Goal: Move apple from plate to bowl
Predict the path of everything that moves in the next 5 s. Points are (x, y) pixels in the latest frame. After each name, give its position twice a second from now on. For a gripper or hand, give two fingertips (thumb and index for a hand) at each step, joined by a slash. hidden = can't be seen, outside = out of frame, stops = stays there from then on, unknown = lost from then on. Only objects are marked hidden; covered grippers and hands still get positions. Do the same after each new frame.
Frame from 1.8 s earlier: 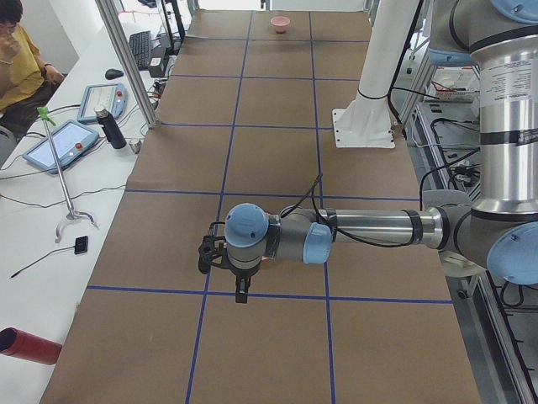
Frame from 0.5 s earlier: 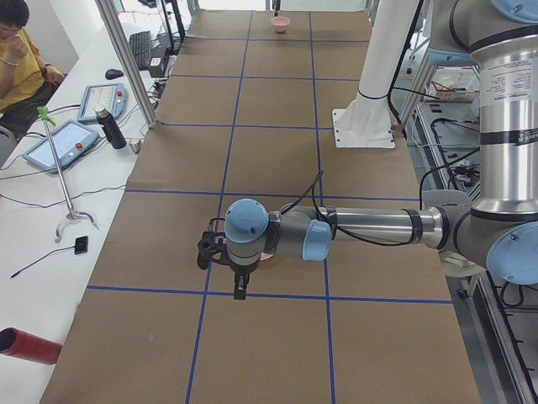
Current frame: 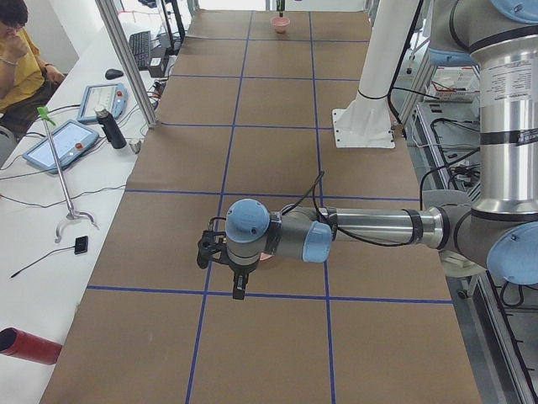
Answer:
pink bowl: (280, 24) (280, 24) (280, 24) (278, 24) (270, 22) (263, 20) (257, 34) (252, 65) (250, 91) (253, 108) (255, 118)
hand on the left: (17, 35)/(22, 39) (19, 37)/(25, 39) (20, 38)/(25, 39) (21, 39)/(26, 40) (24, 43)/(29, 43) (26, 47)/(31, 46) (27, 48)/(32, 46) (26, 46)/(30, 43) (30, 52)/(35, 48) (46, 71)/(52, 71) (55, 82)/(62, 86)
robot's right gripper: (281, 20)/(278, 15) (282, 22)/(280, 17) (282, 23)/(281, 18) (280, 23)/(280, 21) (279, 22)/(279, 22) (267, 18)/(267, 18) (254, 20)/(254, 20) (245, 48)/(245, 48) (256, 89)/(257, 89) (260, 109)/(260, 109) (261, 113)/(262, 113)

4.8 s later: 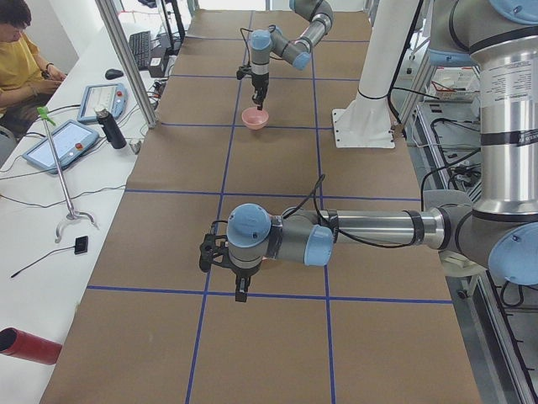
red apple: hidden hidden hidden hidden hidden (255, 231) (255, 231) (255, 231) (254, 230) (254, 227) (250, 202)
hand on the left: (55, 82)/(62, 85) (55, 83)/(61, 86) (54, 85)/(60, 88) (53, 87)/(59, 89) (53, 86)/(60, 88) (54, 86)/(61, 88) (54, 86)/(61, 88) (54, 86)/(61, 88) (54, 86)/(61, 88) (54, 86)/(61, 88) (42, 67)/(48, 67)
robot's left gripper: (241, 294)/(246, 263) (241, 294)/(246, 263) (241, 293)/(246, 262) (231, 285)/(237, 255) (222, 272)/(232, 243) (227, 253)/(236, 226) (236, 247)/(243, 223) (248, 240)/(254, 219) (256, 240)/(262, 219) (252, 240)/(258, 220) (251, 238)/(257, 221)
robot's right gripper: (261, 112)/(261, 112) (261, 113)/(262, 113) (252, 109)/(257, 103) (232, 81)/(238, 74) (226, 50)/(228, 43) (241, 21)/(239, 14) (255, 12)/(252, 5) stops

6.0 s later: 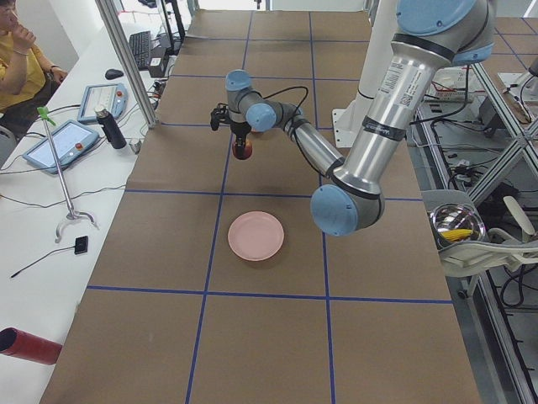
red apple: (242, 149) (247, 122) (252, 118) stops
robot's left gripper: (241, 160)/(244, 146) (249, 129)/(249, 117) (257, 120)/(256, 110) (257, 124)/(256, 114) (257, 126)/(256, 114) (254, 125)/(254, 112) (242, 149)/(246, 135) (222, 196)/(232, 179) (227, 261)/(239, 237) (242, 297)/(251, 268) (241, 289)/(250, 260)

